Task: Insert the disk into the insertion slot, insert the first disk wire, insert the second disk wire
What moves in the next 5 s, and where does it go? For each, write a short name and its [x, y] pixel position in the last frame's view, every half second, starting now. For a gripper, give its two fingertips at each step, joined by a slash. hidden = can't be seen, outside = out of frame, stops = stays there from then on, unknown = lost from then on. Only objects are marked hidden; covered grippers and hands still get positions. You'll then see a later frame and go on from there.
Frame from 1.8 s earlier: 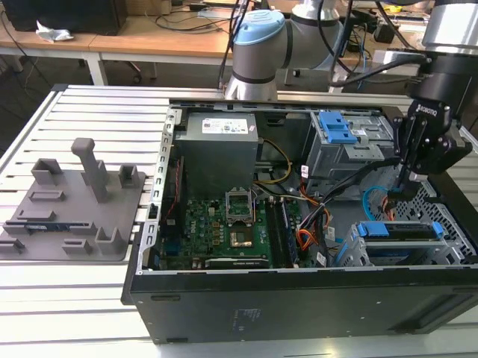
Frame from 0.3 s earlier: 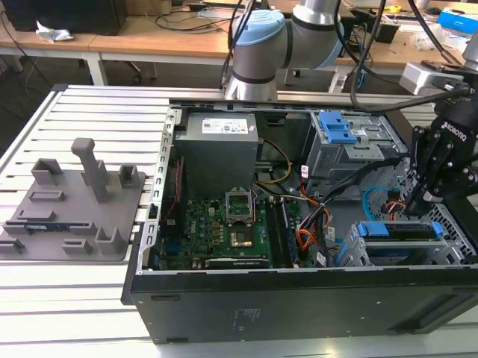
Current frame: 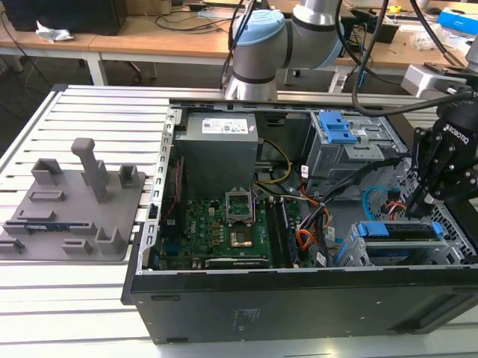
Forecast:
black power connector with colored wires: [418, 212] [421, 214] [422, 215] [422, 216] [423, 216] stops
gripper: [419, 207]/[421, 211] [421, 209]/[424, 212] [423, 212]/[425, 216] [422, 211]/[425, 215] [424, 212]/[426, 216] stops

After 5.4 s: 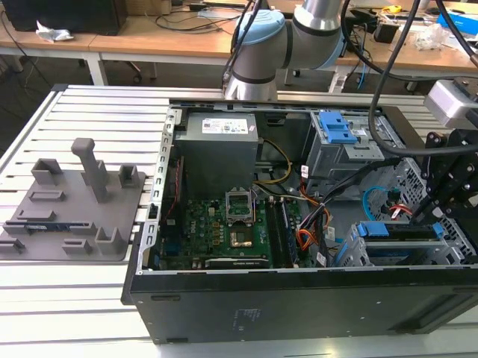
gripper: [425, 215]/[427, 219] [424, 215]/[427, 219] [424, 216]/[426, 220] [423, 217]/[425, 221] [422, 218]/[424, 222] [421, 219]/[423, 224] [422, 217]/[425, 222] [426, 198]/[440, 219] stops

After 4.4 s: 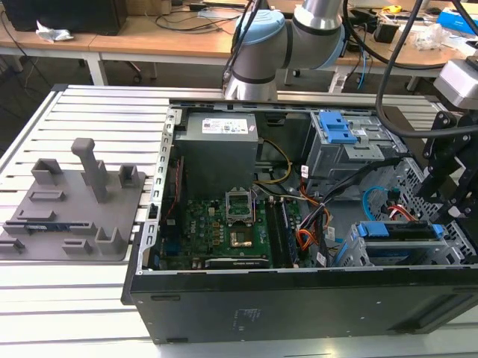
gripper: [426, 195]/[442, 220] [426, 195]/[442, 220] [425, 195]/[442, 220] [424, 190]/[440, 213] [422, 186]/[439, 208] [414, 181]/[430, 202] [398, 182]/[414, 201] [394, 184]/[410, 203] [394, 184]/[410, 202] [395, 185]/[411, 204] [395, 189]/[411, 208]

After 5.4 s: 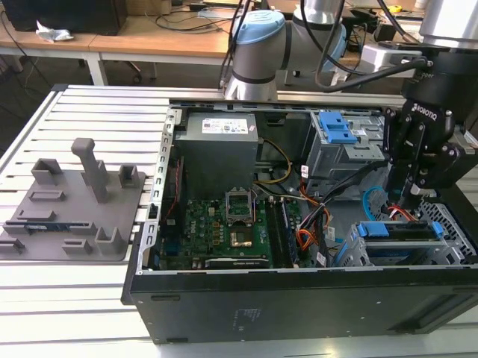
blue SATA cable connector: [392, 194] [392, 194] [392, 194] [392, 194] [392, 194] [392, 194] [395, 194] [400, 193] [401, 198] [402, 202] [403, 207]
gripper: [395, 191]/[411, 209] [392, 189]/[405, 202] [390, 186]/[401, 198] [391, 188]/[399, 197] [390, 188]/[398, 197] [392, 191]/[395, 194] [394, 191]/[396, 194] [405, 192]/[408, 194] [406, 195]/[408, 198] [407, 199]/[410, 202] [410, 207]/[413, 210]

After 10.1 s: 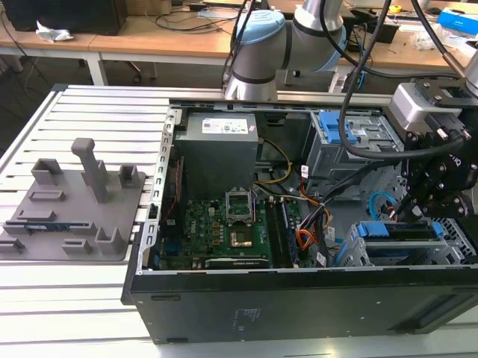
gripper: [407, 214]/[409, 219] [408, 216]/[410, 220] [408, 216]/[411, 220] [408, 217]/[411, 221] [408, 217]/[410, 222] [407, 218]/[410, 223] [407, 219]/[409, 223] [406, 220]/[408, 225] [404, 219]/[408, 229] [404, 201]/[420, 230] [414, 186]/[431, 216]

